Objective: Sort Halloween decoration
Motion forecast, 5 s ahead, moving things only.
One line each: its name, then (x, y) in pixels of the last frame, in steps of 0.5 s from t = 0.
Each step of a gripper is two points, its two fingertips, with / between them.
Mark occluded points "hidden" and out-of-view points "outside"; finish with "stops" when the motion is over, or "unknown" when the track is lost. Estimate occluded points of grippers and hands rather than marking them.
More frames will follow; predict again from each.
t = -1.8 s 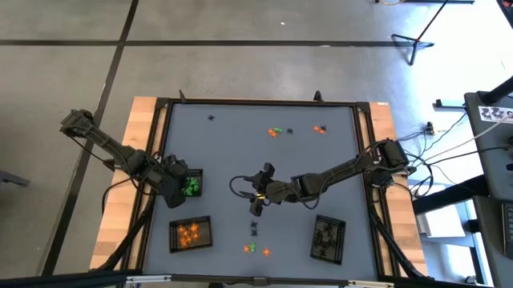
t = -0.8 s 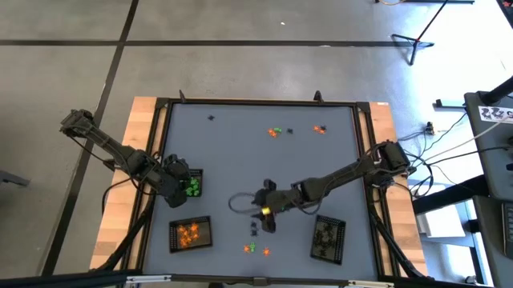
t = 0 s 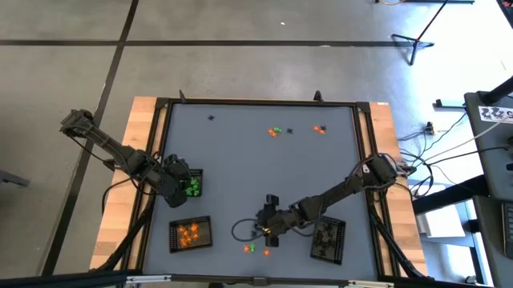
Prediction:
black toy spider: (254, 224) hidden hidden hidden hidden hidden (326, 237) stops
robot's right gripper: (255, 228)/(256, 216) (256, 222)/(256, 221) (257, 219)/(257, 219) (265, 216)/(265, 216) (314, 238)/(314, 238) (321, 246)/(323, 239) (311, 206)/(315, 197) (301, 151)/(306, 144) (318, 136)/(325, 132) (318, 134)/(325, 130) (320, 134)/(320, 134)

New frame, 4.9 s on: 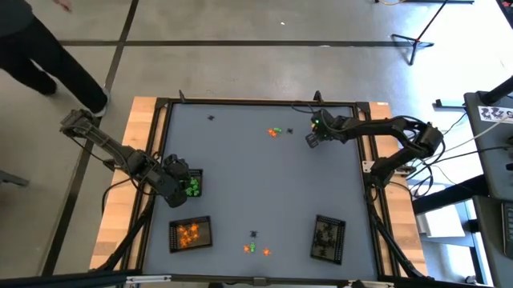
orange toy spider: hidden hidden hidden hidden (283, 186) hidden hidden (251, 197) stops
robot's left gripper: (192, 181)/(193, 186) (192, 181)/(193, 186) (192, 181)/(193, 186) (192, 181)/(193, 186) (192, 181)/(193, 186) (192, 181)/(193, 186) (196, 177)/(197, 182) (222, 192)/(222, 198) (237, 199)/(237, 205) (246, 196)/(245, 202) (248, 197)/(247, 203)
robot's right gripper: (320, 134)/(321, 133) (312, 145)/(312, 145) (282, 171)/(282, 171) (282, 186)/(283, 185) (281, 189)/(282, 186) (273, 190)/(273, 190) (255, 199)/(255, 198) (250, 197)/(250, 197) stops

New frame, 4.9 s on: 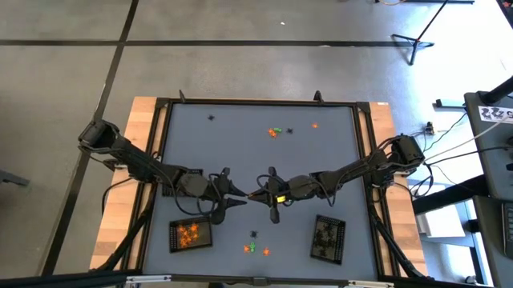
orange toy spider: (248, 196) (248, 196) (242, 199) (211, 217) (184, 233) (188, 233) (193, 229) (194, 228) (197, 226) (199, 224) (194, 227)
robot's left gripper: (248, 197)/(247, 203) (248, 195)/(248, 201) (247, 199)/(247, 199) (237, 207)/(237, 207) (188, 232)/(188, 232) (185, 234)/(185, 234) (189, 232)/(189, 232) (191, 231)/(191, 231) (194, 229)/(194, 229) (195, 226)/(195, 226) (189, 230)/(189, 230)
robot's right gripper: (248, 197)/(248, 196) (248, 197)/(248, 196) (248, 194)/(248, 193) (247, 201)/(248, 187) (247, 201)/(248, 187) (248, 196)/(250, 182) (256, 183)/(262, 172) stops

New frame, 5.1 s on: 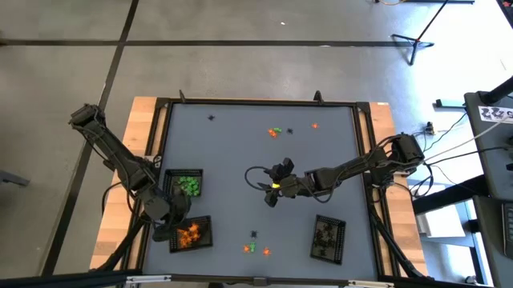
robot's left gripper: (188, 231)/(188, 231) (189, 228)/(187, 233) (192, 225)/(190, 231) (194, 223)/(193, 228) stops
robot's right gripper: (258, 183)/(264, 172) (258, 183)/(264, 172) (264, 187)/(270, 177) (276, 185)/(283, 175) (282, 183)/(285, 178) (279, 184)/(281, 181) (275, 181)/(280, 172) (277, 178)/(278, 177) (281, 184)/(281, 184) (314, 224)/(314, 224) (328, 237)/(329, 233)

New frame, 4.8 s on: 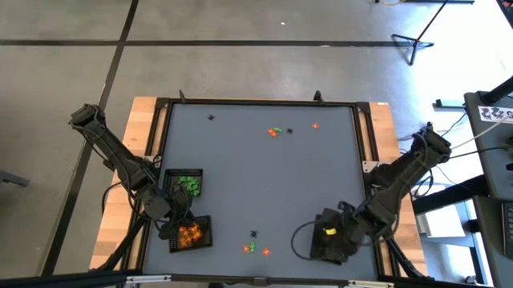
orange toy spider: (315, 126) (315, 126) (315, 126) (315, 126) (315, 126) hidden hidden hidden hidden hidden (244, 187)
robot's left gripper: (195, 222)/(194, 227) (196, 221)/(195, 226) (195, 221)/(194, 226) (193, 214)/(190, 220) (198, 190)/(195, 196) (199, 181)/(197, 187) (198, 181)/(197, 187) (199, 181)/(198, 186) (198, 181)/(198, 186) (198, 182)/(197, 187) (194, 197)/(191, 202)
robot's right gripper: (329, 237)/(329, 236) (317, 226)/(320, 217) (283, 180)/(287, 171) (285, 158)/(290, 150) (286, 150)/(291, 143) (296, 130)/(301, 125) (309, 128)/(316, 124) (312, 128)/(318, 125) (316, 129)/(316, 129) (286, 140)/(286, 140) (248, 176)/(248, 176)

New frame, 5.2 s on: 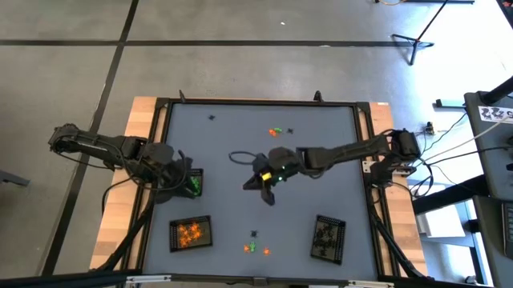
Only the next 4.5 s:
orange toy spider: (244, 187) (240, 190) (239, 190) (239, 189) (238, 188) (238, 187) (224, 199) (201, 221) (190, 234) (195, 235)
robot's left gripper: (197, 194)/(194, 198) (208, 168)/(208, 173) (225, 176)/(224, 181) (235, 182)/(235, 187) (238, 190)/(237, 195) (241, 187)/(240, 192) (239, 190)/(239, 190) (210, 209)/(210, 209) (191, 236)/(190, 237) (199, 227)/(197, 232)

